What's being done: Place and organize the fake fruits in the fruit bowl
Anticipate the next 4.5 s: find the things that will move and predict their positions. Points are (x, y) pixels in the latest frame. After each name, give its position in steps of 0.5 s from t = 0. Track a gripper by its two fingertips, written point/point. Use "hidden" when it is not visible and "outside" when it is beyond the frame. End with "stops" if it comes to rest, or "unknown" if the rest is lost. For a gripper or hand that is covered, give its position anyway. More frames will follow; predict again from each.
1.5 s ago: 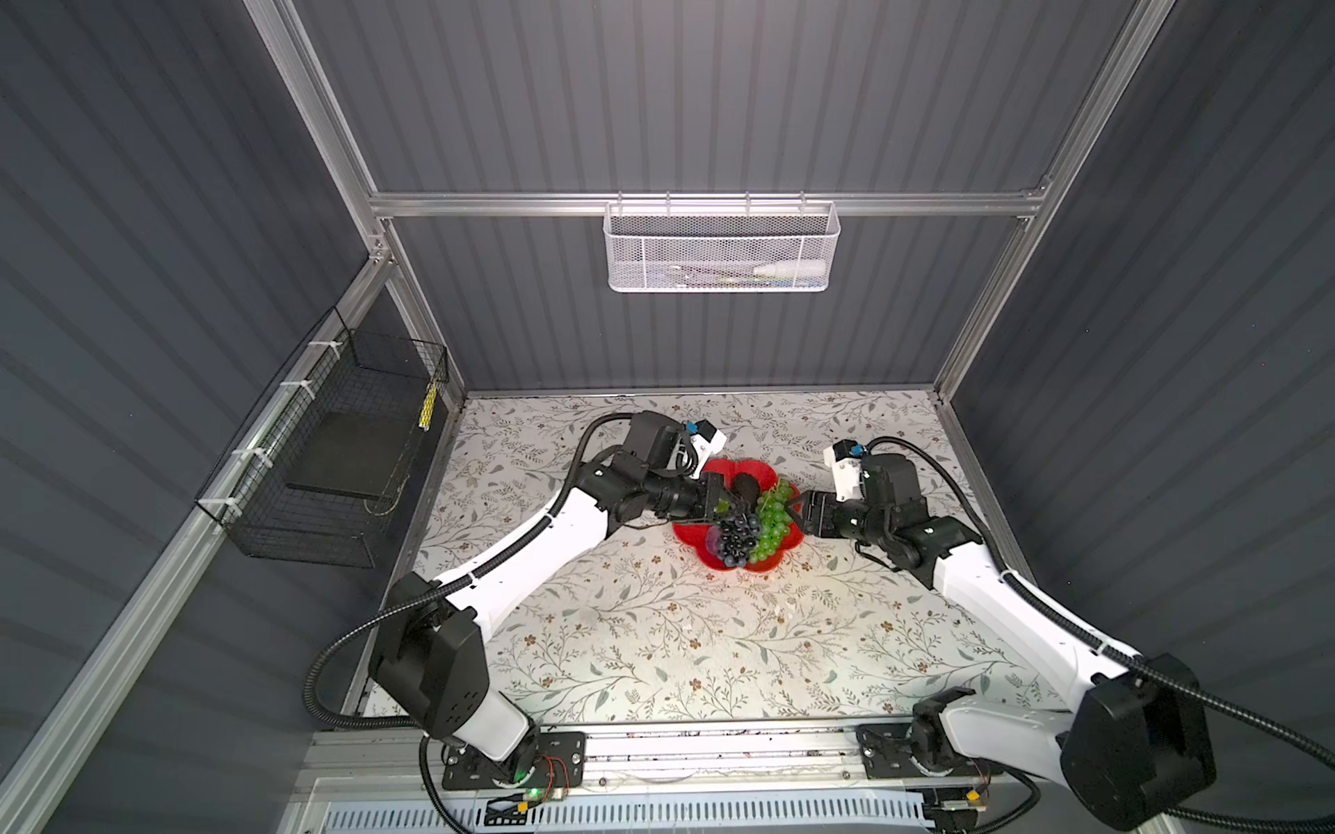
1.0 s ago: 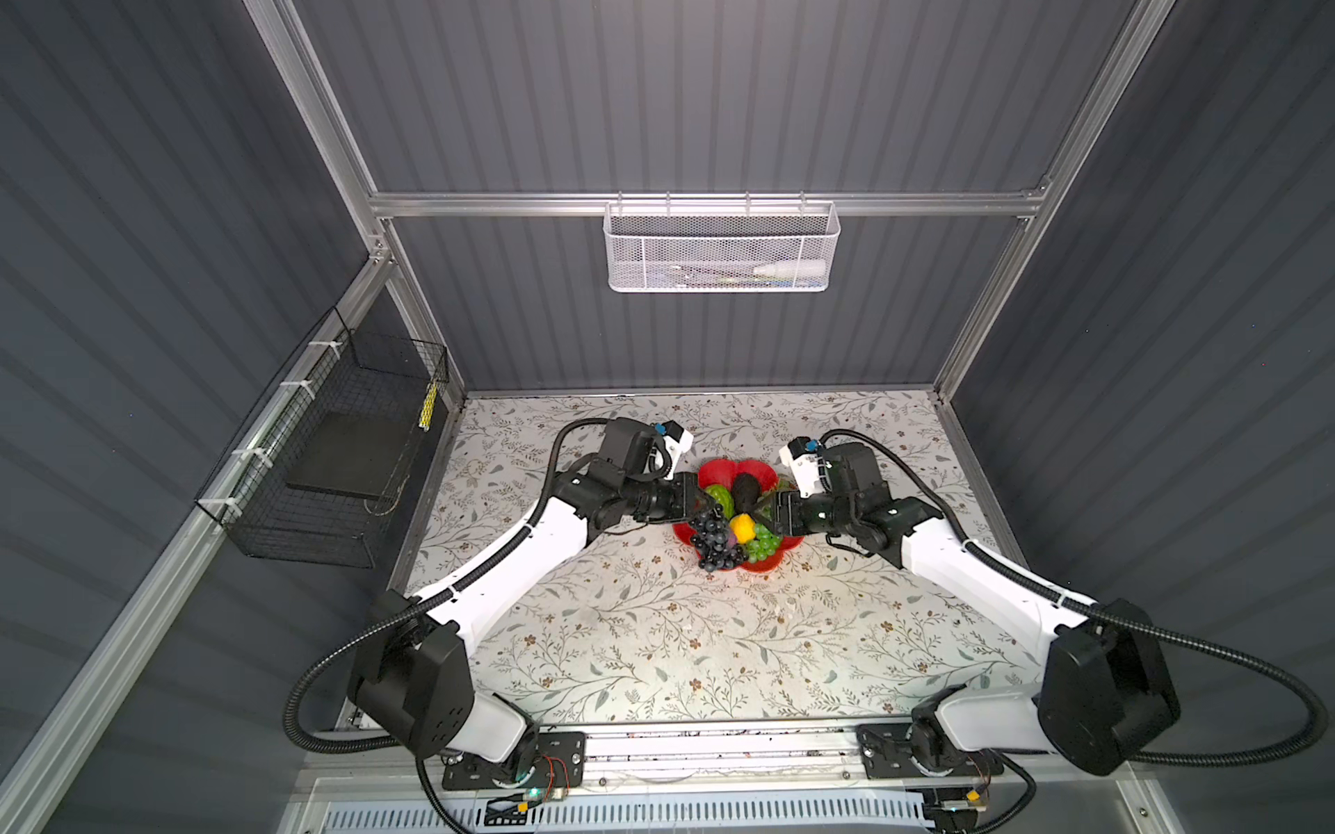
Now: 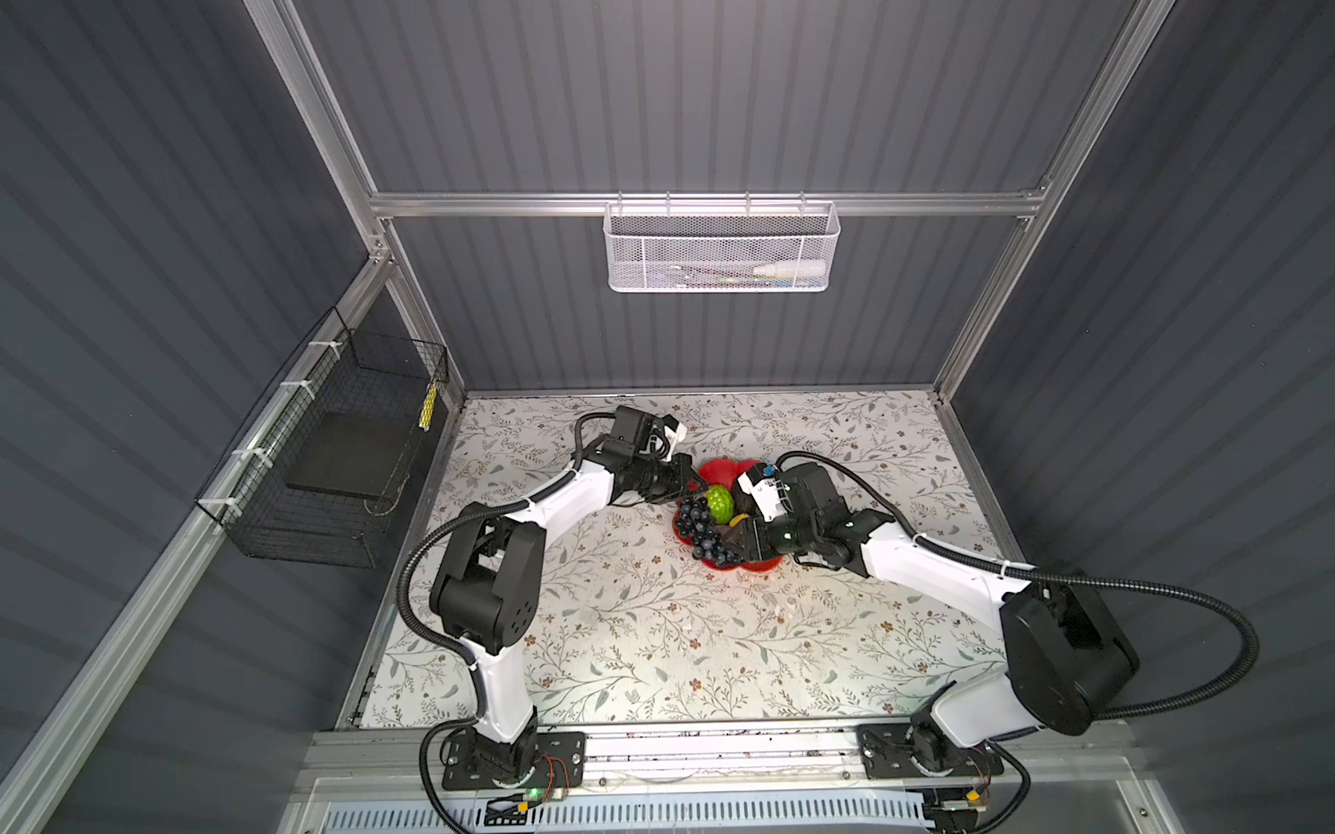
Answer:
robot's left gripper: (706, 486)/(707, 486) (712, 488)/(712, 488) (700, 489)/(719, 482) (666, 477)/(681, 474) (667, 511)/(676, 508) (682, 509)/(691, 507) (679, 504)/(699, 500) (625, 502)/(671, 497) (528, 512)/(582, 508) (505, 524)/(556, 517)
robot's right gripper: (722, 542)/(736, 538) (701, 558)/(714, 553) (698, 548)/(713, 544) (698, 534)/(720, 529) (716, 527)/(739, 520) (720, 528)/(744, 523) (721, 531)/(747, 525) (757, 502)/(803, 493) (862, 487)/(915, 491) (868, 503)/(919, 509)

